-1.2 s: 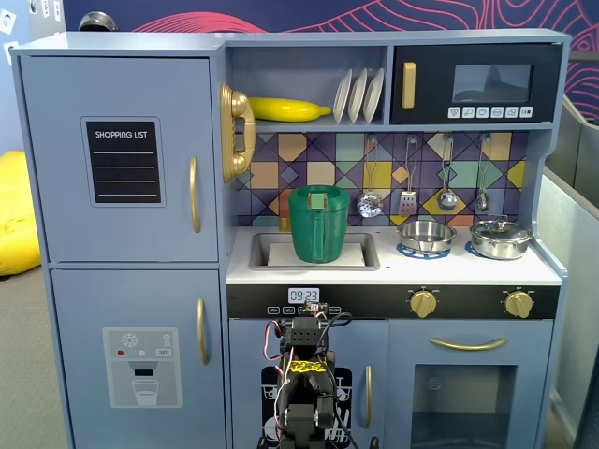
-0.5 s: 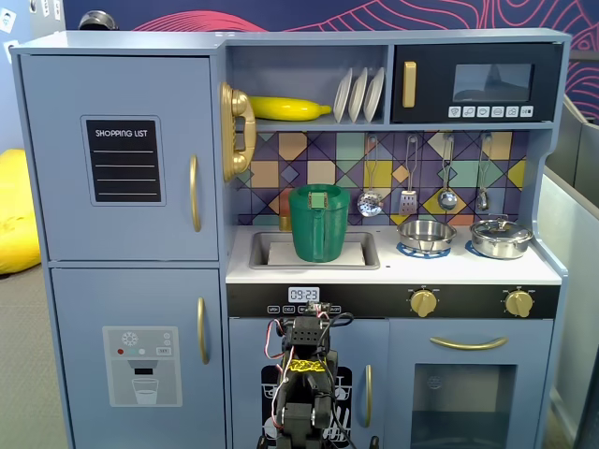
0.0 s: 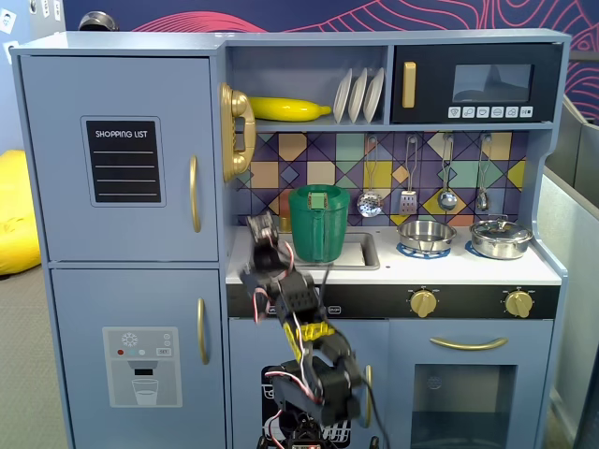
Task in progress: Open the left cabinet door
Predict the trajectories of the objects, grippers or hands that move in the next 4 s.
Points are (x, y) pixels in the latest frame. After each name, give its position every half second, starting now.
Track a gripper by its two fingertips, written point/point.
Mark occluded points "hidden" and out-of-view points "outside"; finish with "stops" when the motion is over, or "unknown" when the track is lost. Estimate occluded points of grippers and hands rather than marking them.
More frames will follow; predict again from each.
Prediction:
blue cabinet door with shopping list: (124, 159) (124, 159) (124, 159) (121, 165) (115, 167) (114, 167) (95, 174) (84, 177) (80, 179)
gripper: (257, 272)/(256, 273) (216, 195)/(204, 199) (198, 196)/(187, 200) (164, 208)/(157, 212) (177, 212)/(173, 214) (212, 200)/(212, 200) (164, 213)/(164, 213) (179, 232)/(179, 232) (289, 314)/(289, 314)

